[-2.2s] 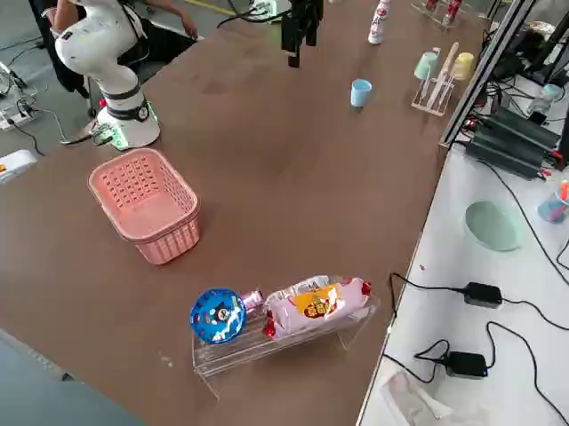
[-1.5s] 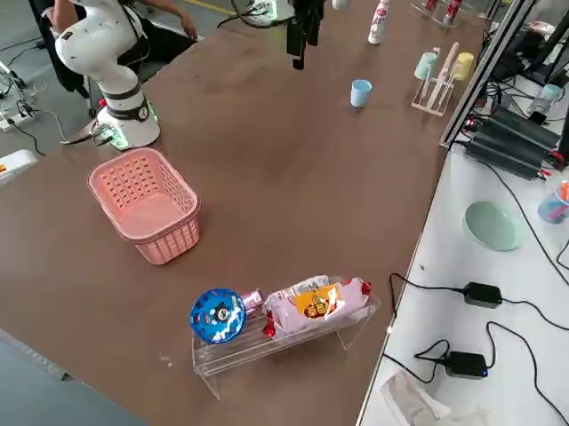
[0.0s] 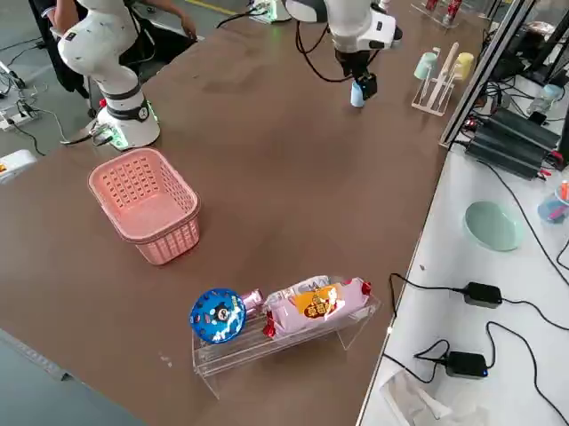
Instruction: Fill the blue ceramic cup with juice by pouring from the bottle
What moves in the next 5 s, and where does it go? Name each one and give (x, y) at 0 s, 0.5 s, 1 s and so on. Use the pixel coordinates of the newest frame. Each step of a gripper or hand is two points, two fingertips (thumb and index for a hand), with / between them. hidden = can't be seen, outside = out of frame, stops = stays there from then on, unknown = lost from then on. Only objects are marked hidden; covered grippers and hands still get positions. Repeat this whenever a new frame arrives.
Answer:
white and pink juice bottle: (379, 20) (379, 20) (379, 20) (379, 20) (379, 20) (379, 20) (379, 20) (383, 18) (386, 17) (393, 15) (395, 21)
robot's left gripper: outside outside outside (384, 6)/(399, 14) (379, 13)/(395, 21) (374, 16)/(389, 24) (372, 20)/(388, 27) (372, 23)/(386, 29) (377, 22)/(386, 26) (388, 16)/(396, 20) (393, 24)/(401, 27)
robot's right gripper: (366, 97)/(349, 75) (387, 102)/(363, 91) (371, 118)/(352, 104) (362, 118)/(344, 104) (361, 113)/(343, 102) (361, 111)/(344, 100) (365, 108)/(347, 98) stops

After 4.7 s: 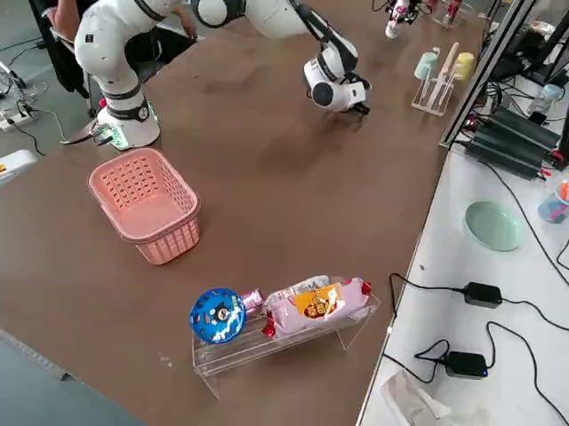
white and pink juice bottle: (397, 14) (394, 26) (391, 38) (388, 51) (385, 55) (383, 59) stops
robot's left gripper: (391, 17)/(399, 21) (394, 31)/(403, 35) (389, 47)/(398, 51) (378, 60)/(388, 64) (375, 68)/(384, 72) (373, 71)/(383, 74) (367, 75)/(377, 78) (371, 75)/(381, 77) (372, 74)/(382, 76) (375, 73)/(384, 74) (377, 71)/(387, 72)

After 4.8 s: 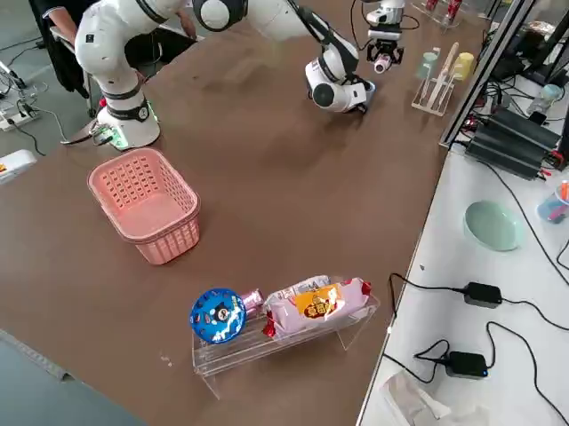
white and pink juice bottle: (383, 59) (381, 62) (379, 64) (378, 65) (378, 65) (380, 65) (379, 66) (380, 66) (382, 66) (388, 60) (401, 46)
robot's left gripper: (378, 70)/(388, 72) (373, 73)/(383, 74) (373, 75)/(383, 76) (373, 74)/(383, 75) (374, 73)/(384, 74) (377, 71)/(386, 72) (376, 72)/(386, 72) (372, 75)/(383, 75) (370, 79)/(380, 80) (386, 72)/(396, 73) (394, 60)/(405, 60)

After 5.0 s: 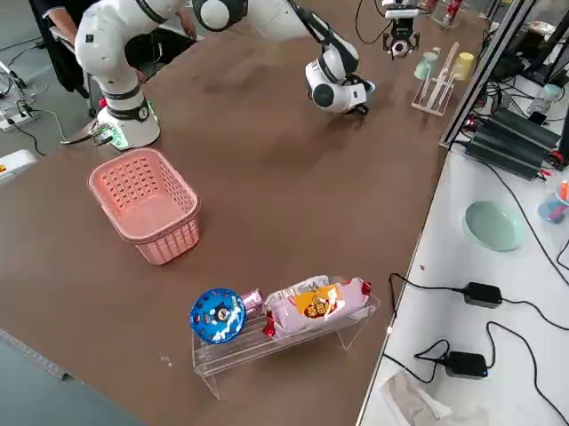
white and pink juice bottle: (401, 46) (400, 32) (399, 19) (397, 12) (395, 14) (393, 17) hidden hidden hidden hidden hidden
robot's left gripper: (394, 60)/(405, 60) (399, 39)/(409, 39) (393, 27)/(403, 28) (391, 14)/(401, 16) (393, 2)/(402, 4) (388, 18)/(397, 21) (385, 25)/(394, 27) (382, 29)/(392, 31) (381, 27)/(395, 31) stops
robot's right gripper: (365, 109)/(352, 101) (365, 110)/(351, 102) (367, 113)/(352, 104) (373, 112)/(355, 101) (375, 119)/(356, 108) (378, 129)/(360, 115) (389, 129)/(376, 113) (387, 115)/(385, 95) (368, 113)/(372, 93) (368, 95)/(373, 76) (344, 86)/(356, 68)

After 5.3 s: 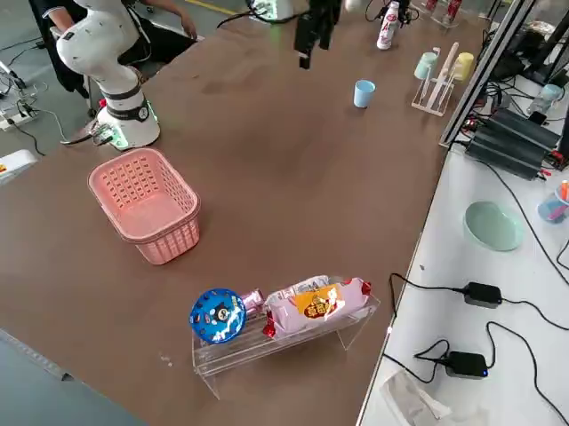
person's hand: (188, 35)/(195, 39) (188, 35)/(195, 39) (188, 35)/(195, 39) (188, 35)/(195, 39) (188, 35)/(195, 39) (188, 35)/(195, 39) (182, 35)/(190, 40) (173, 35)/(181, 41) (165, 36)/(174, 42) stops
robot's left gripper: (383, 21)/(401, 25) (388, 14)/(406, 17) outside outside outside outside outside outside outside outside outside
robot's right gripper: (307, 67)/(324, 49) (262, 53)/(287, 36) (259, 52)/(284, 35) (256, 57)/(282, 40) (258, 57)/(283, 40) (259, 56)/(283, 39) (259, 56)/(283, 39) (261, 56)/(285, 38) (265, 54)/(288, 37) stops

